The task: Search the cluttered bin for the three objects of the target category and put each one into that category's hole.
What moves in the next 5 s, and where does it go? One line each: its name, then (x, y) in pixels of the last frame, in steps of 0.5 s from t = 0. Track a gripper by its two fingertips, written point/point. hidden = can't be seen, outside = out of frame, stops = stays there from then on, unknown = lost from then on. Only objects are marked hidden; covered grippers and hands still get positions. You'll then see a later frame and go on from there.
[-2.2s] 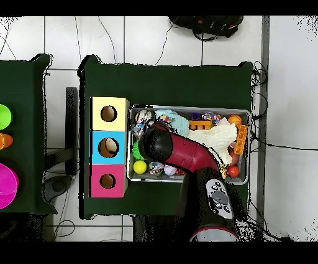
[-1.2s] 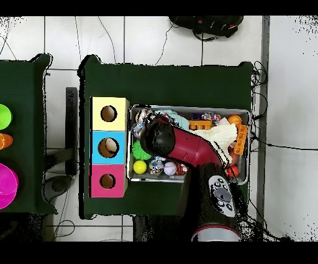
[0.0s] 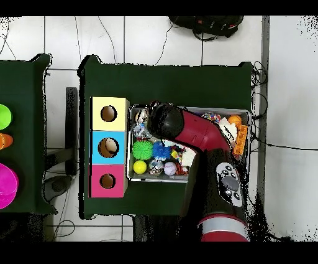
gripper: (163, 105)/(172, 109) (166, 105)/(175, 109) (165, 106)/(174, 110) (164, 104)/(173, 108) (169, 106)/(169, 106) (168, 106)/(168, 106) (163, 108)/(163, 108) (149, 118)/(149, 118) (152, 115)/(152, 115) (158, 114)/(158, 114) (155, 113)/(155, 113)

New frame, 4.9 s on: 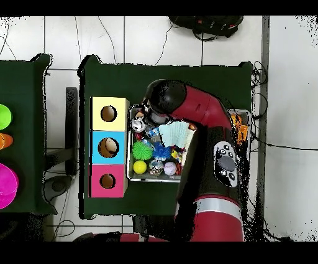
gripper: (158, 114)/(158, 114) (153, 112)/(153, 112) (145, 111)/(145, 111) (135, 109)/(143, 112) (130, 107)/(140, 112) (126, 107)/(137, 112) (144, 94)/(153, 99) (152, 96)/(160, 100) (150, 95)/(158, 100) (152, 95)/(160, 100) (146, 98)/(154, 102)

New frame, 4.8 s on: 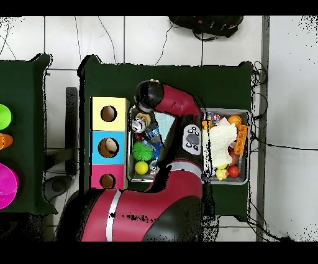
gripper: (147, 98)/(155, 102) (142, 89)/(151, 93) (141, 82)/(150, 86) (142, 82)/(151, 86) (154, 75)/(162, 80) (158, 73)/(167, 78) (158, 76)/(166, 81) (157, 82)/(166, 86) (158, 85)/(166, 89) (158, 84)/(166, 88) (151, 82)/(160, 86)

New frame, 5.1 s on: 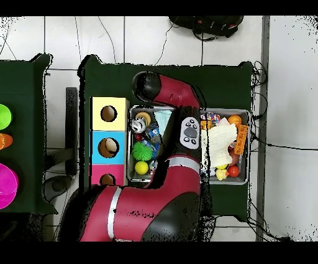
gripper: (146, 82)/(154, 86) (148, 84)/(148, 84) (148, 84)/(148, 84) (145, 91)/(145, 91) (141, 90)/(141, 90) (130, 88)/(130, 88) (114, 93)/(114, 93) (117, 92)/(117, 92) (125, 98)/(125, 98) (122, 110)/(122, 110) (124, 117)/(124, 117)

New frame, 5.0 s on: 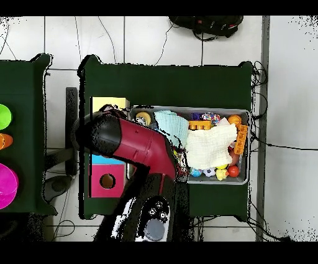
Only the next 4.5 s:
gripper: (123, 114)/(123, 114) (126, 120)/(126, 120) (122, 123)/(122, 123) (112, 124)/(112, 124) (113, 116)/(113, 116) (109, 114)/(109, 114) (108, 105)/(108, 105) stops

